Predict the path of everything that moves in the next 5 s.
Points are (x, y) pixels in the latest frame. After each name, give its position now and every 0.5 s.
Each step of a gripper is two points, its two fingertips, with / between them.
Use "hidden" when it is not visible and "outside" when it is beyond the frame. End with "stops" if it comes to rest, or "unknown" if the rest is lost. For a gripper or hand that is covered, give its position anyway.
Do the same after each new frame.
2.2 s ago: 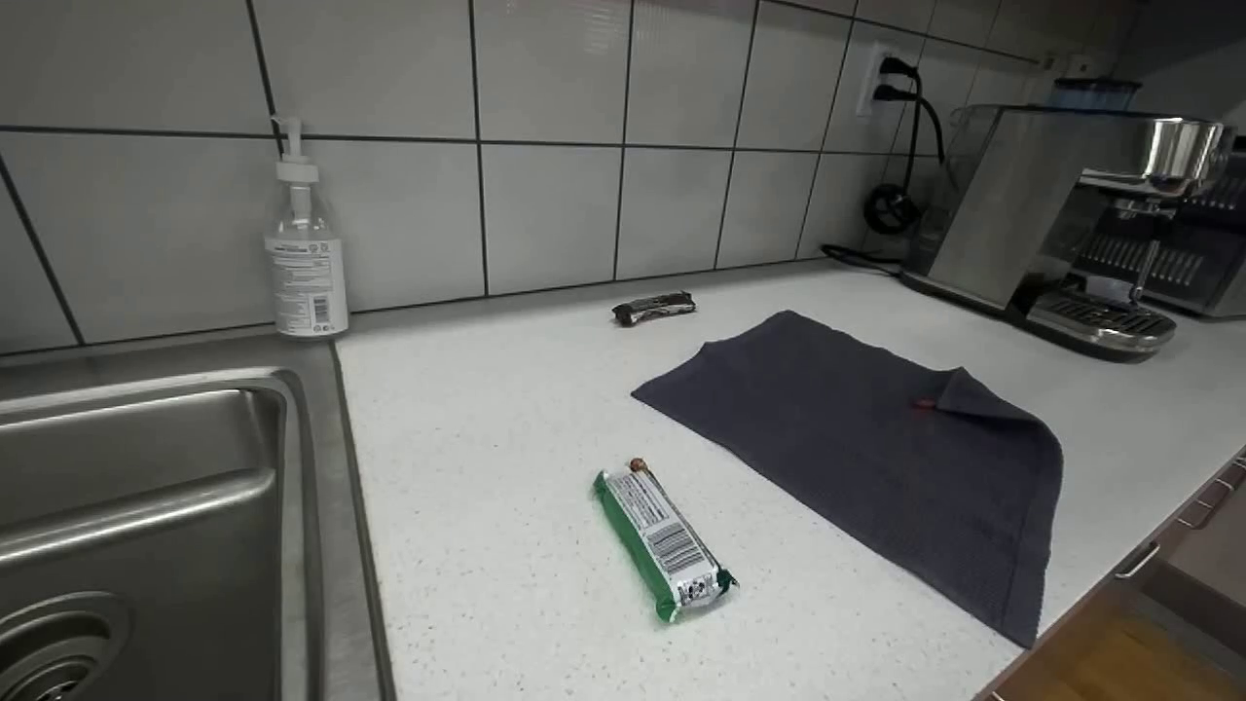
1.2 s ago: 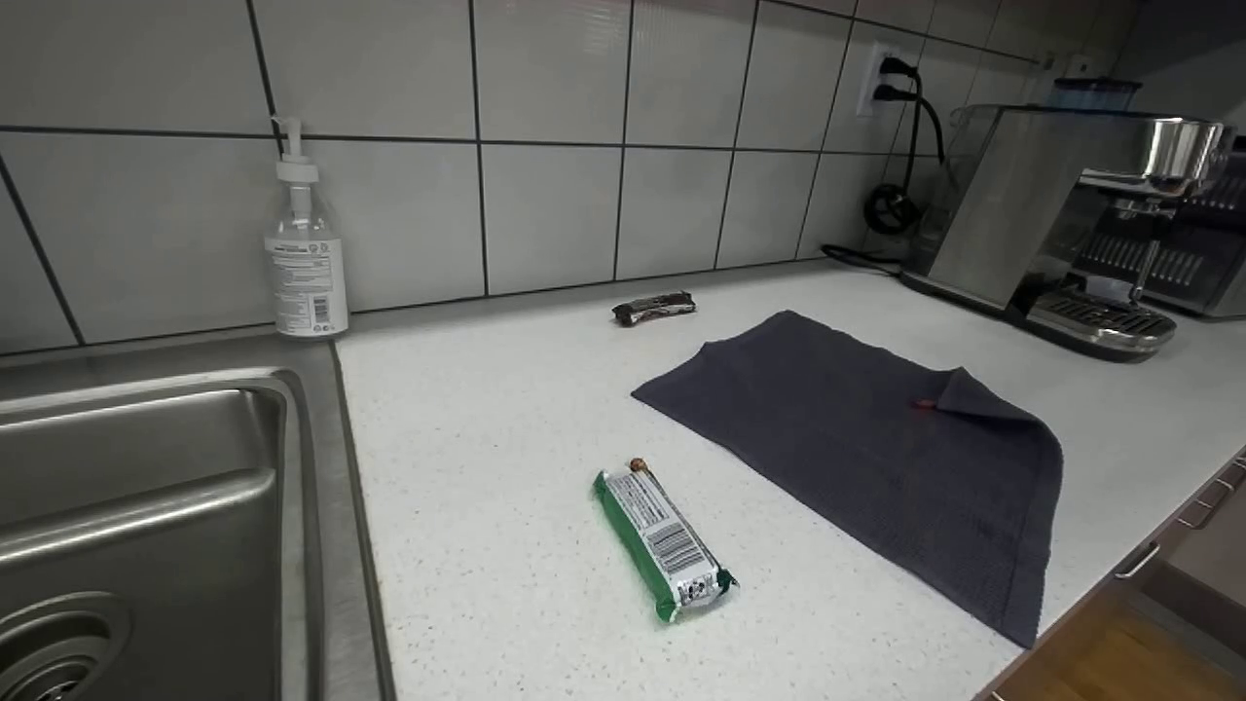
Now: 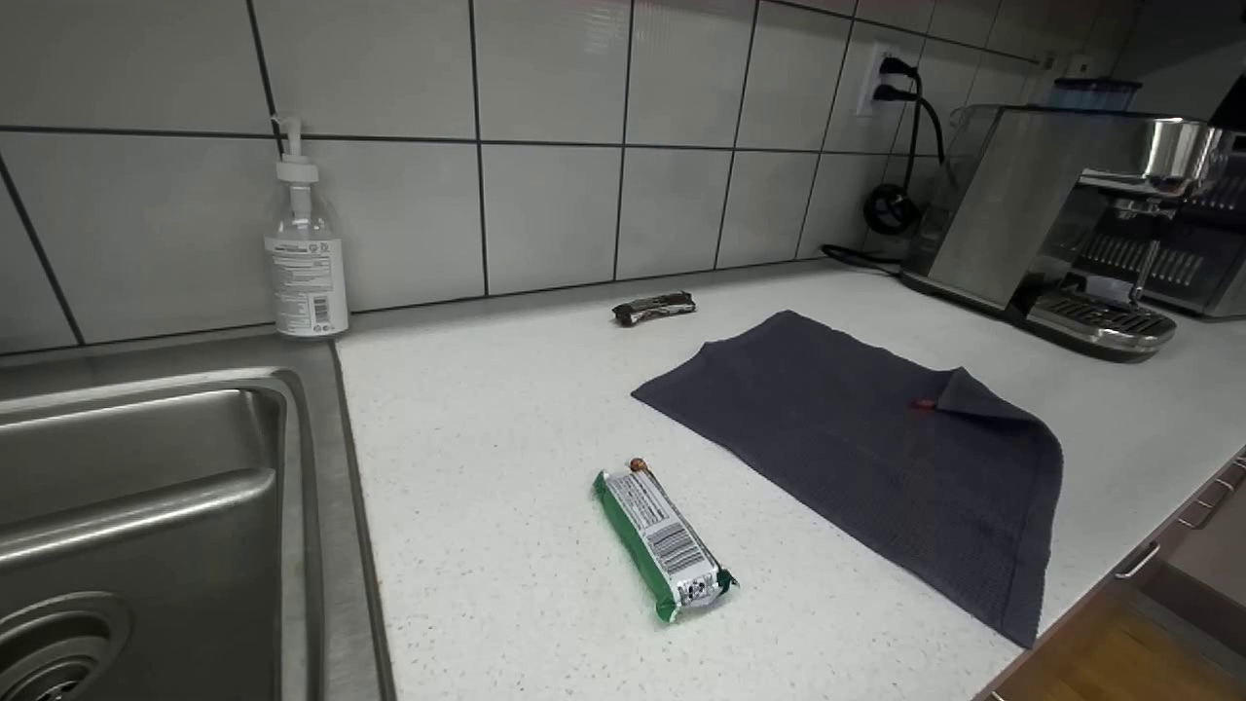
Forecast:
gripper: outside/(1239, 133) (1242, 199)/(1175, 197) (1191, 236)/(1124, 244) (1170, 272)/(1102, 289) (1154, 311)/(1085, 337) (1147, 349)/(1077, 382) (1132, 368)/(1059, 404) (1102, 381)/(1029, 417) (1079, 388)/(1006, 424) (1065, 393)/(993, 429) (1057, 396)/(986, 432)

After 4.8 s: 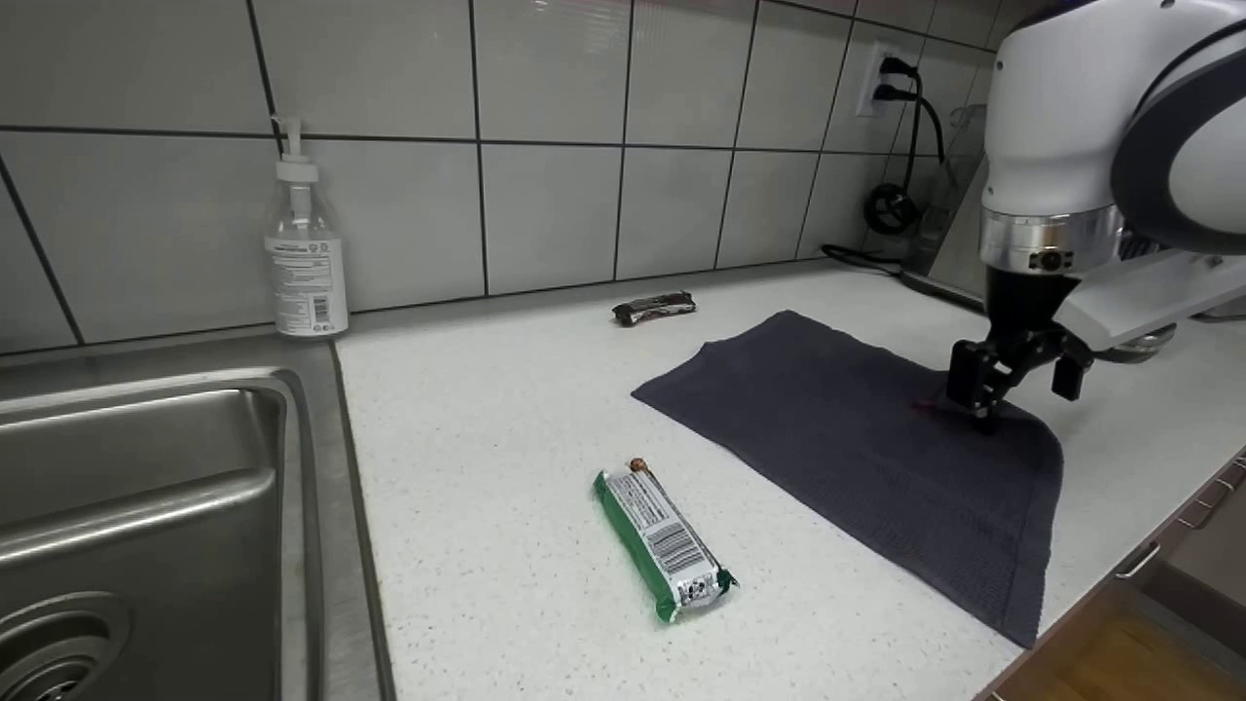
gripper: (1059, 396)/(988, 431) (1057, 396)/(985, 431) (1056, 393)/(984, 428) (1059, 389)/(986, 424) (1061, 390)/(988, 424) (1064, 391)/(990, 426) (1065, 392)/(992, 427) (1066, 398)/(988, 429) (1069, 401)/(988, 429) (1067, 401)/(994, 426) (1043, 416)/(1017, 425)

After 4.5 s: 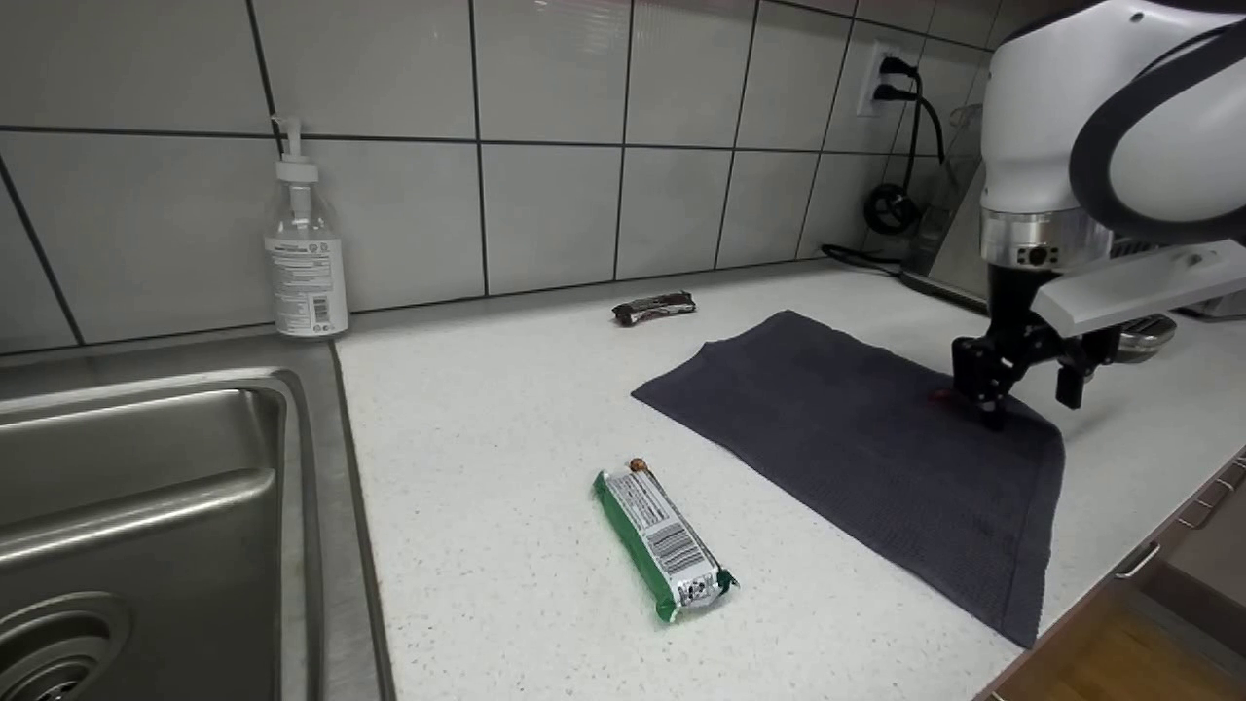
gripper: (1065, 402)/(996, 426) (1041, 417)/(1019, 425) (1033, 420)/(1031, 421) (1034, 407)/(1032, 408) (1032, 389)/(1029, 390) (1012, 384)/(1010, 385) (990, 379)/(988, 380) (965, 361)/(962, 361) (932, 349)/(930, 349) (896, 342)/(894, 343) (863, 335)/(861, 336)

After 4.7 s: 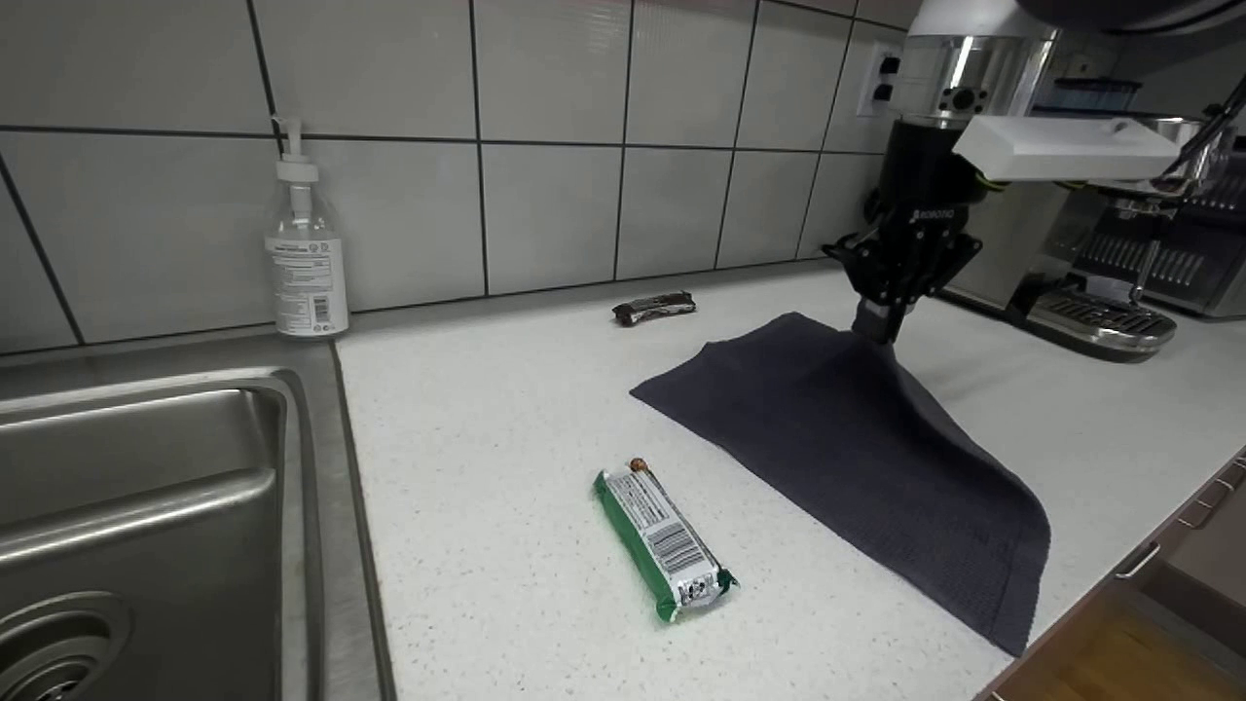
dark grey cloth towel: (862, 450) (855, 451) (847, 452) (841, 451) (834, 450) (828, 449) (823, 446) (816, 442) stops
gripper: (880, 339)/(878, 339) (850, 332)/(848, 333) (824, 329)/(822, 329) (799, 335)/(797, 336) (771, 339)/(769, 339) (750, 342)/(748, 342) (733, 340)/(731, 340) (718, 342)/(717, 343) (710, 350)/(708, 351) (725, 343)/(691, 353) (748, 329)/(683, 346)

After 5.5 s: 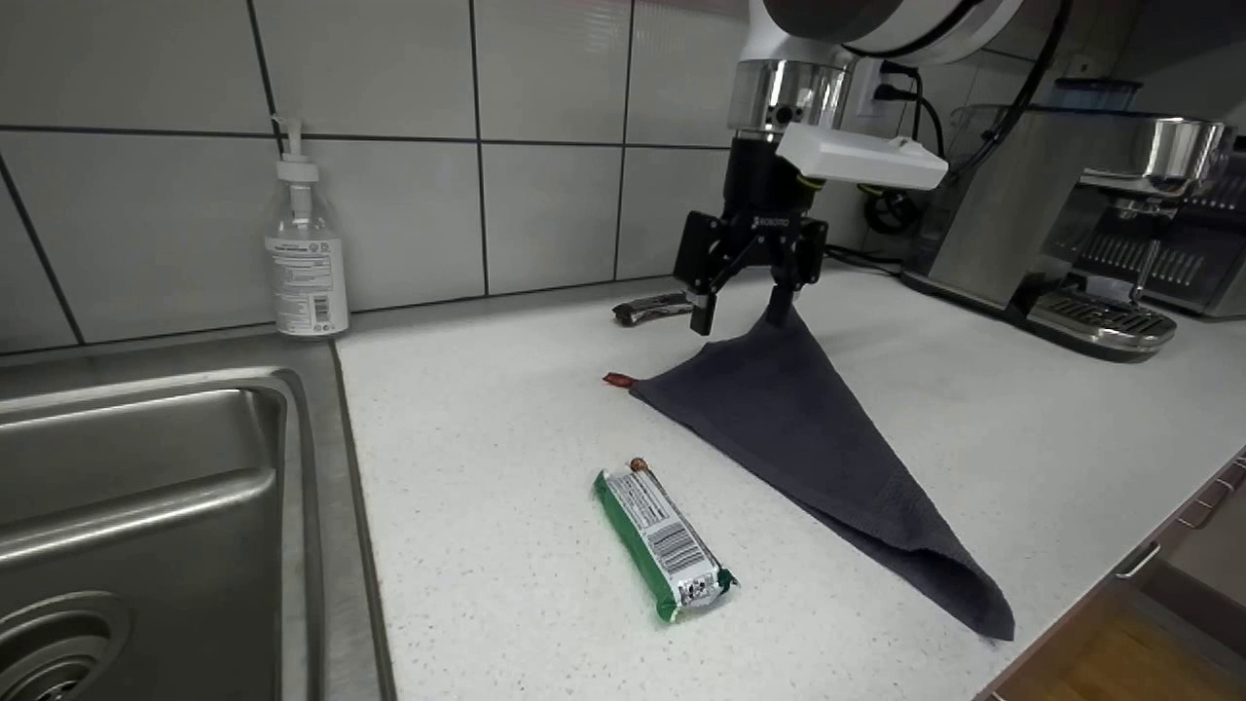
gripper: (770, 325)/(704, 334) (793, 317)/(727, 321) (819, 312)/(753, 311) (825, 314)/(759, 312) (825, 315)/(758, 314) (816, 310)/(749, 304) (815, 306)/(751, 299) (802, 303)/(741, 296) stops

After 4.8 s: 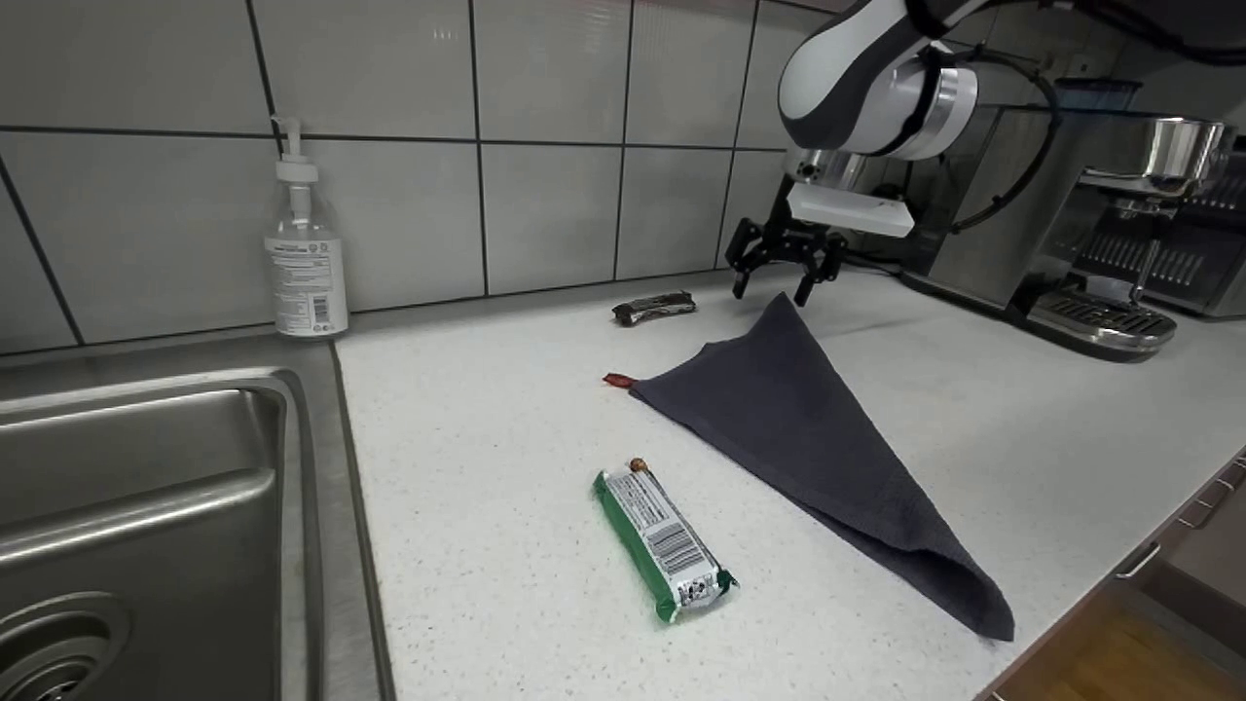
gripper: (796, 304)/(740, 299) (800, 303)/(745, 299) (800, 306)/(748, 303) (782, 312)/(762, 311) (773, 312)/(771, 311) (768, 300)/(767, 300) (777, 296)/(775, 296) (795, 303)/(793, 303) (813, 308)/(811, 308) (828, 313)/(827, 313) (837, 319)/(836, 319)

